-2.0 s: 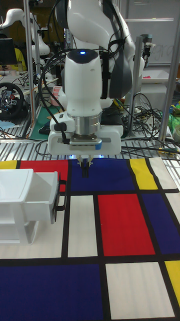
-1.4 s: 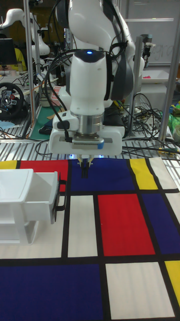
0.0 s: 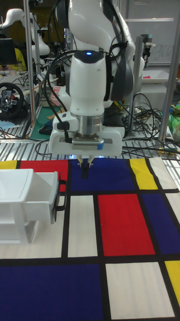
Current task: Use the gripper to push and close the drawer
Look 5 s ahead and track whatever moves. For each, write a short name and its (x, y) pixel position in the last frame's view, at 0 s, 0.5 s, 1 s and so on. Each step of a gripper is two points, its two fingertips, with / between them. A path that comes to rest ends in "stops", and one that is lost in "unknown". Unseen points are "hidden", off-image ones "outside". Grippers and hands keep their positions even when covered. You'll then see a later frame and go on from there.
robot gripper: (83, 179)/(87, 179) (83, 180)/(87, 180) (82, 182)/(86, 182) (77, 183)/(81, 184) (73, 185)/(76, 185) (69, 187)/(73, 187) (65, 189)/(69, 189) (62, 190)/(66, 190) (60, 191)/(64, 191) stops

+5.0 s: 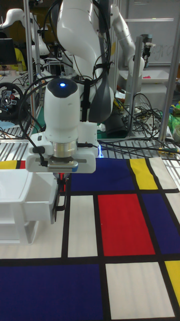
white plastic drawer with black handle: (33, 197) (30, 197) (27, 197) (26, 198) (26, 198) (26, 198) (26, 198) (23, 198) (19, 198) (15, 198) (12, 198)
robot gripper: (60, 190)/(64, 190) (55, 190)/(59, 190) (52, 190)/(56, 190) (49, 190)/(53, 190) (49, 190)/(53, 190) (50, 190)/(53, 190) (50, 190)/(54, 190) (48, 191)/(52, 191) (43, 191)/(47, 191) (39, 192)/(43, 192) (35, 192)/(39, 193)

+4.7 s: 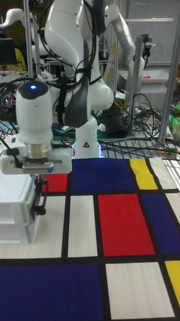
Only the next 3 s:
white plastic drawer with black handle: (13, 198) (10, 198) (8, 198) stops
robot gripper: (37, 192)/(41, 192) (34, 193)/(38, 193) (30, 193)/(34, 193) (34, 192)/(38, 193) (42, 189)/(46, 189) (53, 180)/(57, 180) (64, 172)/(67, 172)

